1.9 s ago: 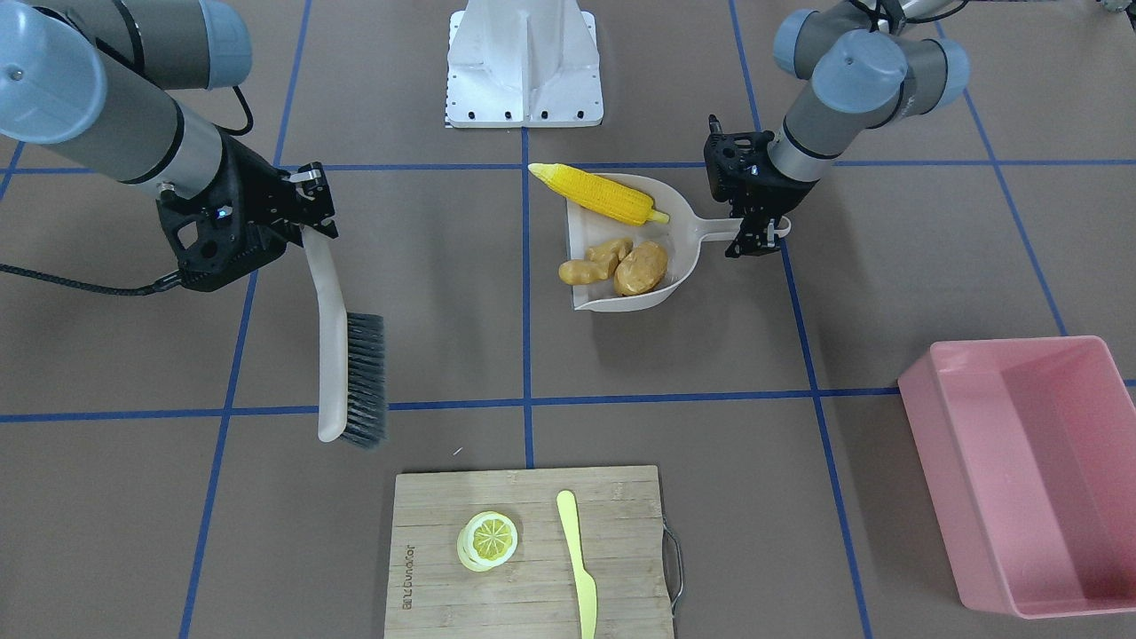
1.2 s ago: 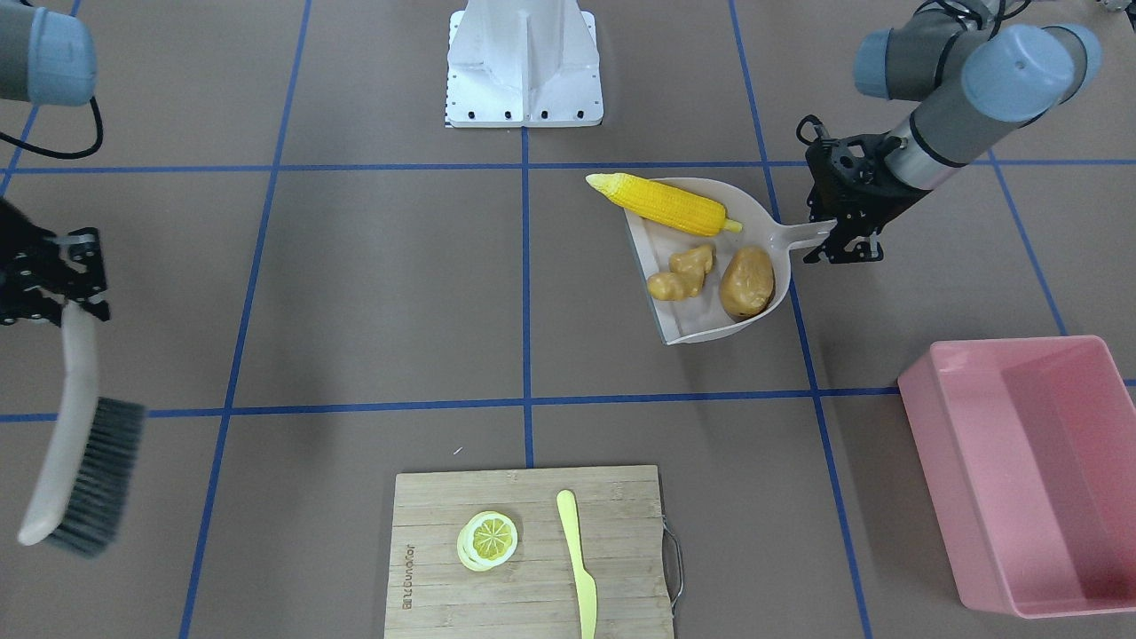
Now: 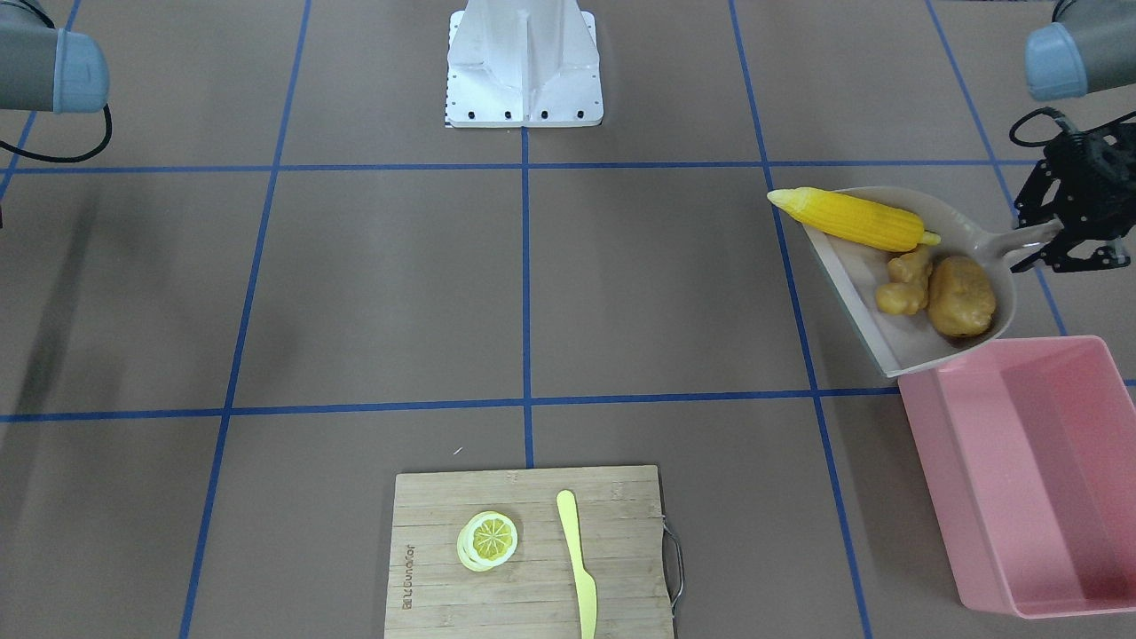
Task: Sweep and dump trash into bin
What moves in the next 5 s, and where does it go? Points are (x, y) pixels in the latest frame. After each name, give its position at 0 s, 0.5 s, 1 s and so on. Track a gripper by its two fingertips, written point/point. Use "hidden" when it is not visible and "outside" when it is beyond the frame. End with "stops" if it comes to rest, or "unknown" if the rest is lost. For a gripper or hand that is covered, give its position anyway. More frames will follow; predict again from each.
white dustpan: (918, 277) (993, 303) (1069, 329) (1095, 344) (1109, 357) (1118, 366) (1123, 373) (1127, 380) (1129, 391) (1130, 402) (1131, 418)
yellow corn cob: (854, 218) (931, 243) (1008, 267) (1042, 284) (1065, 300) (1080, 313) (1090, 325) (1100, 338) (1107, 354) (1114, 370) (1113, 386)
tan ginger root: (905, 284) (985, 310) (1065, 336) (1096, 352) (1116, 366) (1126, 379) (1130, 392) (1132, 403) hidden hidden hidden
brown potato: (960, 296) (1038, 323) (1115, 350) hidden hidden hidden hidden hidden hidden hidden hidden
robot's left gripper: (1014, 273)/(1002, 252) (1101, 284)/(1087, 262) outside outside outside outside outside outside outside outside outside
robot's right gripper: outside outside outside outside outside outside outside (11, 221)/outside (39, 225)/outside (38, 227)/outside outside

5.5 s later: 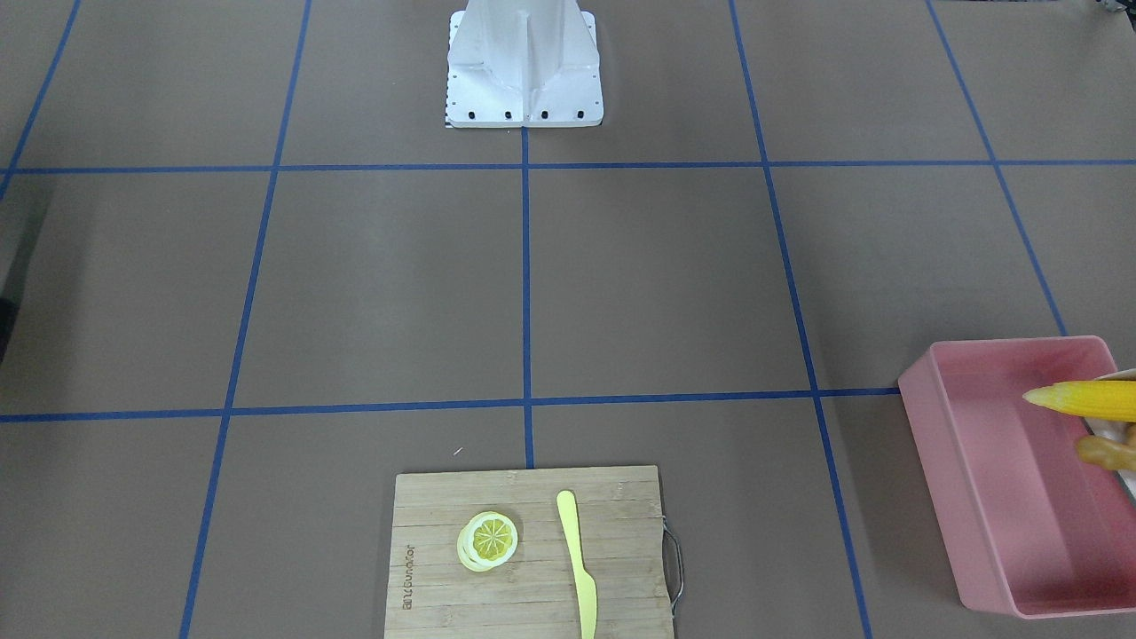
white dustpan: (1132, 435) (1127, 449) hidden hidden hidden hidden hidden hidden hidden hidden (969, 368)
yellow corn cob: (1108, 399) (1048, 415) (1021, 415) (1014, 406) (1007, 397) (1006, 396) (1006, 396) (1006, 396) (1006, 396) hidden hidden
tan ginger root: (1111, 451) (1025, 451) (996, 454) (998, 459) (1001, 465) (1001, 465) (1001, 465) (1001, 465) (1001, 465) hidden hidden
robot's left gripper: outside outside outside outside outside outside outside outside outside outside (1029, 281)/(1003, 258)

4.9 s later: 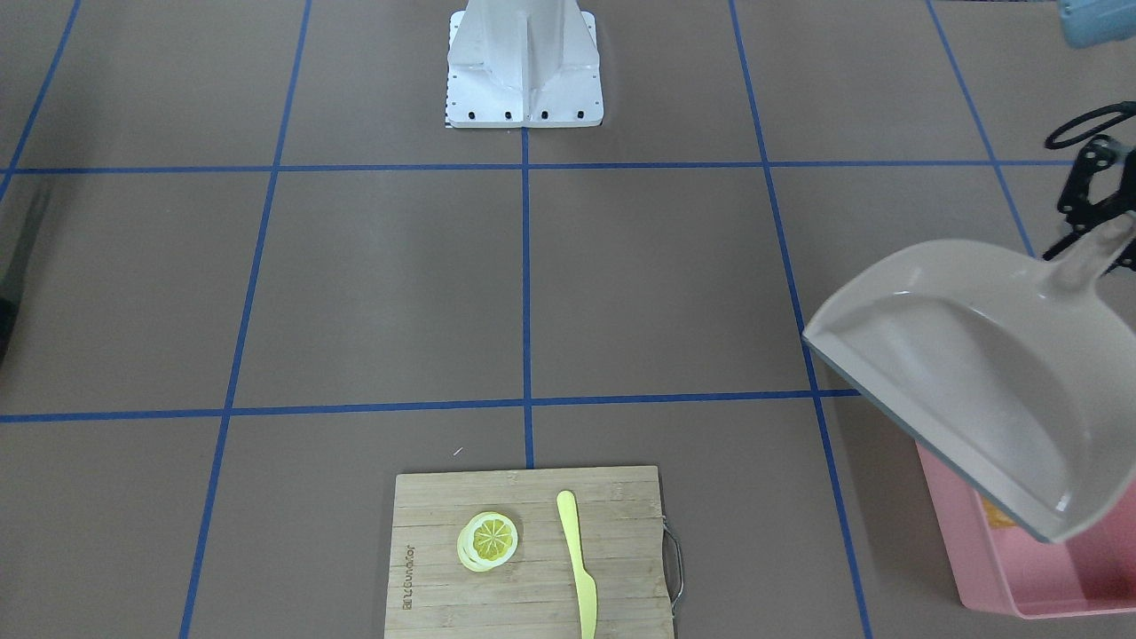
white dustpan: (990, 376) (872, 330) (754, 283) (635, 236) (644, 249) (653, 262) stops
robot's left gripper: (1072, 282)/(1043, 259) (873, 267)/(858, 243) (765, 248)/(759, 226) (731, 244)/(728, 224) (750, 256)/(748, 237) (749, 269)/(746, 249) (745, 277)/(742, 239) (751, 276)/(746, 219) (841, 289)/(817, 227) (1033, 306)/(964, 251) outside

